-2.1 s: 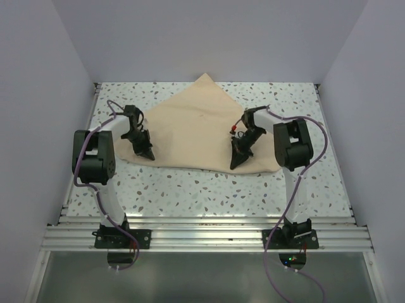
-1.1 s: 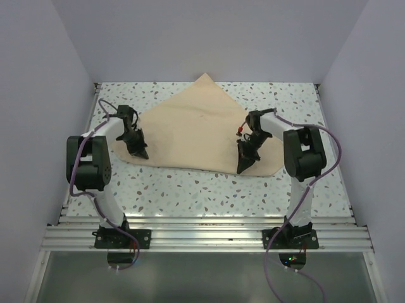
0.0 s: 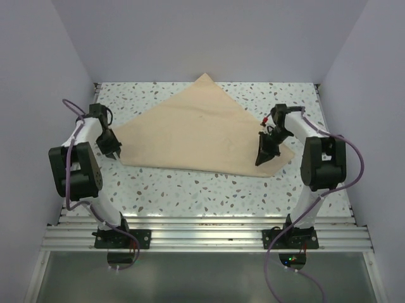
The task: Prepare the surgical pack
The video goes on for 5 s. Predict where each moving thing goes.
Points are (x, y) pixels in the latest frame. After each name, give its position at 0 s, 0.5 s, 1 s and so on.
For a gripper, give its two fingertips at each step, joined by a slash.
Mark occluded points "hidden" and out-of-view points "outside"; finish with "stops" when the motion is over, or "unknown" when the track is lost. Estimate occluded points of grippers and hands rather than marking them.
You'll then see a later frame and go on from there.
beige cloth: (200, 134) (200, 134) (200, 134) (200, 134) (200, 134) (200, 134) (205, 133) (209, 133) (214, 133) stops
robot's left gripper: (116, 158)/(118, 157) (100, 139)/(116, 129) (100, 142)/(111, 135) (102, 138)/(109, 133) (105, 139)/(111, 135) (111, 136)/(111, 136) (150, 121)/(150, 121) (166, 118)/(166, 118) (209, 126)/(209, 126) (224, 133)/(224, 133) (226, 140)/(226, 140)
robot's right gripper: (257, 164)/(257, 164) (250, 138)/(263, 143) (247, 147)/(260, 152) (247, 146)/(260, 152) (246, 146)/(259, 152) (248, 151)/(260, 156) (256, 165)/(256, 165) (256, 170)/(256, 170) stops

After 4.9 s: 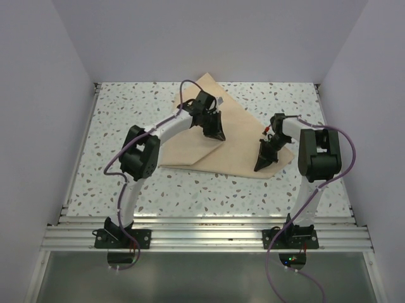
beige cloth: (215, 134) (216, 134) (216, 134) (216, 134) (216, 134) (216, 134) (214, 134) (207, 130) (202, 128) stops
robot's left gripper: (225, 139)/(225, 139) (230, 139)/(230, 139) (221, 140)/(233, 139) (168, 137)/(180, 135) (156, 148)/(166, 146) (160, 155)/(168, 153) stops
robot's right gripper: (255, 171)/(255, 171) (255, 171)/(255, 171) (255, 159)/(264, 163) (290, 149)/(301, 156) (290, 155)/(297, 159) (287, 154)/(291, 158) (278, 147)/(278, 147) (216, 111)/(216, 111) (185, 117)/(185, 117) (175, 118)/(175, 118) (169, 130)/(169, 130)

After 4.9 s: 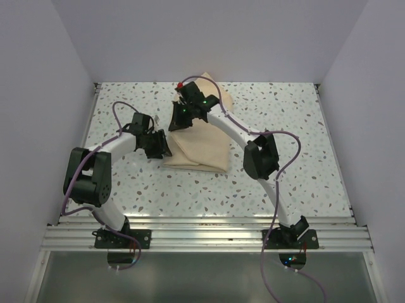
robot's left gripper: (163, 157)/(171, 154) (156, 155)/(167, 152) (159, 136)/(167, 134) (186, 124)/(186, 124) (189, 127)/(189, 127) (182, 142)/(182, 142) (181, 125)/(181, 125) (179, 122)/(179, 122) (173, 113)/(173, 113) (168, 111)/(171, 107) (157, 103)/(164, 98)
robot's right gripper: (170, 130)/(170, 130) (170, 136)/(170, 136) (169, 135)/(179, 136) (216, 120)/(216, 120) (212, 130)/(212, 130) (212, 135)/(212, 135) (211, 124)/(211, 124) (216, 120)/(216, 120) (216, 103)/(216, 103) (217, 106)/(218, 108) (226, 98)/(233, 103)

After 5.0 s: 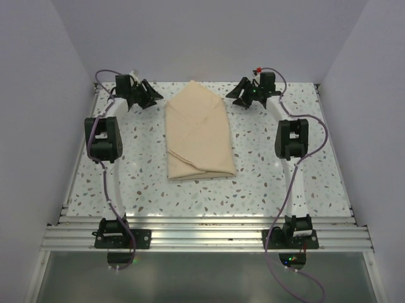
robot's left gripper: (157, 103)/(163, 98) (169, 106)/(176, 102) (158, 110)/(167, 105) (175, 128)/(175, 128) (175, 139)/(175, 139) (172, 131)/(172, 131) (171, 136)/(171, 136) (173, 133)/(173, 133) (180, 140)/(180, 140) (172, 120)/(175, 117) (163, 111)/(170, 107)
robot's right gripper: (226, 98)/(232, 103) (218, 101)/(224, 106) (223, 103)/(231, 109) (230, 119)/(230, 120) (225, 140)/(225, 140) (225, 130)/(225, 130) (225, 134)/(225, 134) (220, 130)/(220, 130) (218, 139)/(218, 139) (217, 116)/(223, 121) (221, 103)/(231, 109)

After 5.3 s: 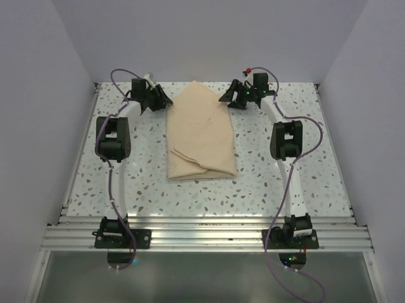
beige cloth: (199, 134) (200, 135) (200, 136) (200, 139) (201, 147) (202, 154) (202, 159) stops
robot's left gripper: (166, 106)/(172, 103) (174, 103)/(174, 103) (175, 99)/(175, 99) (173, 109)/(173, 109) (177, 125)/(177, 125) (178, 153)/(178, 153) (175, 158)/(175, 158) (167, 159)/(173, 159) (171, 140)/(180, 140) (182, 132)/(190, 130) (178, 124)/(186, 123)
robot's right gripper: (219, 102)/(227, 107) (216, 105)/(217, 106) (216, 101)/(216, 102) (218, 109)/(219, 110) (224, 127)/(224, 127) (226, 139)/(227, 139) (227, 155)/(228, 156) (224, 163)/(231, 166) (215, 134)/(226, 138) (202, 129)/(214, 132) (192, 138)/(201, 140)

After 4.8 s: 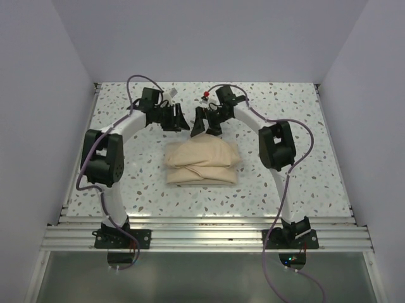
beige cloth: (202, 162) (202, 163) (202, 164) (202, 172) (202, 172) (201, 171) (200, 168) stops
robot's left gripper: (182, 130)/(190, 128) (172, 122)/(180, 121) (165, 125)/(172, 124) (163, 139)/(169, 137) (163, 161)/(163, 161) (169, 176)/(169, 176) (143, 174)/(152, 171) (179, 162)/(192, 168) (183, 177)/(194, 188) (183, 174)/(189, 179) (187, 177)/(187, 177)
robot's right gripper: (192, 136)/(204, 138) (198, 140)/(199, 140) (200, 177)/(206, 176) (224, 154)/(243, 156) (243, 165)/(246, 166) (227, 157)/(230, 157) (226, 135)/(238, 139) (245, 149)/(263, 155) (244, 158)/(262, 165) (244, 162)/(262, 170) (237, 160)/(252, 171)

